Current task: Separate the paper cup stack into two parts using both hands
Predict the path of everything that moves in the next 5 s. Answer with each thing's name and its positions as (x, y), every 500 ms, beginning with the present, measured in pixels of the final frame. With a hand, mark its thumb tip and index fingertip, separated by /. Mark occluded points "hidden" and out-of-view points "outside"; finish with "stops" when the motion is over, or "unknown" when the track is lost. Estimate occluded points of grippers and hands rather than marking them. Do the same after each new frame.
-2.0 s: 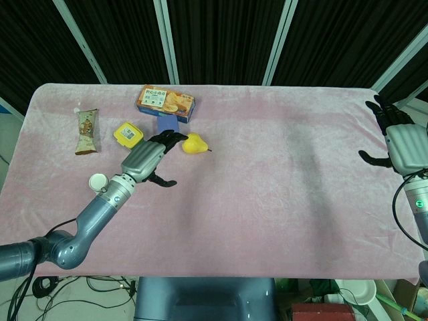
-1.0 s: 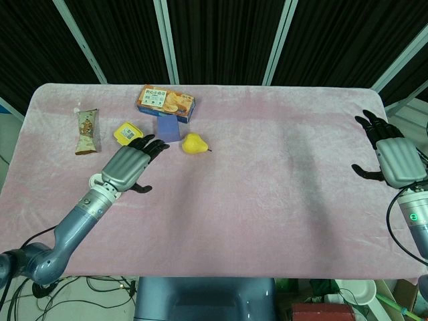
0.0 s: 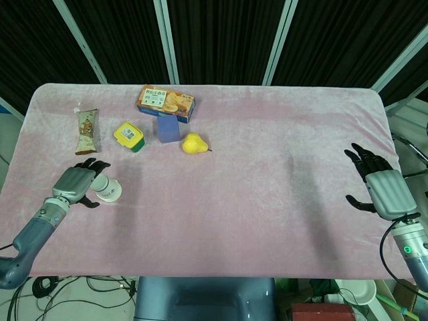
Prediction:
white paper cup: (104, 187) (104, 187) (104, 187) (106, 185) (162, 172) (197, 169) (205, 172) (210, 174) (214, 178) (218, 183) (220, 185)
stack of white paper cups: (107, 189) (107, 189) (107, 189) (109, 187) (169, 174) (205, 169) (214, 173) (219, 176) (222, 178) (226, 184) (229, 186)
left robot hand: (99, 204)/(110, 165) (104, 201)/(114, 168) (106, 197)/(114, 175) (109, 193)/(113, 177) (163, 176)/(165, 160) (196, 167)/(200, 156) (204, 171)/(209, 160) (208, 173)/(213, 162) (212, 175)/(218, 165) (216, 180)/(222, 170) (219, 182)/(224, 172)
right robot hand: (346, 196)/(344, 150) (350, 195)/(350, 150) (352, 195)/(352, 149) (355, 191)/(356, 144) (349, 188)/(354, 141) (332, 177)/(338, 132) (292, 175)/(289, 143) (263, 177)/(256, 152) (250, 182)/(242, 161) (243, 187)/(236, 171) (244, 189)/(237, 177)

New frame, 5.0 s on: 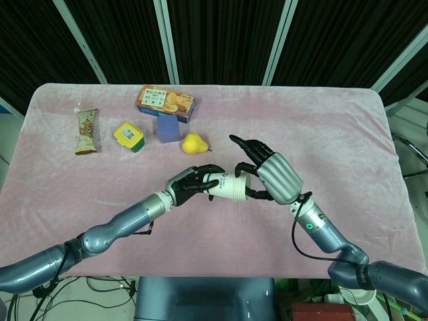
white paper cup: (220, 185) (222, 186) (223, 189) (223, 190) (223, 189) (220, 188) (204, 187) (174, 182) (141, 177) (132, 183) (131, 189)
stack of white paper cups: (229, 186) (231, 187) (232, 191) (232, 191) (233, 191) (239, 191) (254, 185) (269, 194) (281, 207) (283, 215) (282, 217)
left robot hand: (219, 182)/(224, 172) (220, 183)/(225, 173) (221, 185)/(227, 177) (221, 186)/(227, 177) (219, 185)/(225, 177) (216, 183)/(221, 175) (199, 184)/(204, 175) (173, 186)/(177, 172) (143, 186)/(149, 171) (133, 191)/(139, 177) (130, 196)/(136, 178)
right robot hand: (244, 189)/(237, 177) (245, 191)/(239, 182) (245, 193)/(239, 185) (245, 194)/(241, 187) (249, 194)/(244, 186) (256, 192)/(252, 183) (271, 189)/(269, 181) (282, 194)/(280, 188) (287, 201)/(286, 196) (285, 207)/(284, 203) (282, 210)/(282, 206)

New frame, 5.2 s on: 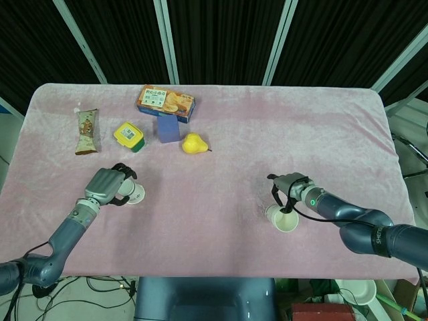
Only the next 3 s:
stack of white paper cups: (282, 217) (278, 216) (277, 215) (276, 211) (274, 205) stops
left robot hand: (128, 198)/(136, 178) (128, 200)/(137, 172) (127, 199)/(136, 171) (126, 198)/(135, 169) (122, 196)/(130, 166) (92, 205)/(96, 170) (47, 236)/(45, 199)
right robot hand: (281, 211)/(281, 206) (277, 208)/(278, 204) (276, 207)/(277, 203) (276, 207)/(270, 188) (285, 202)/(272, 163) (339, 200)/(337, 154) (385, 241)/(393, 197)

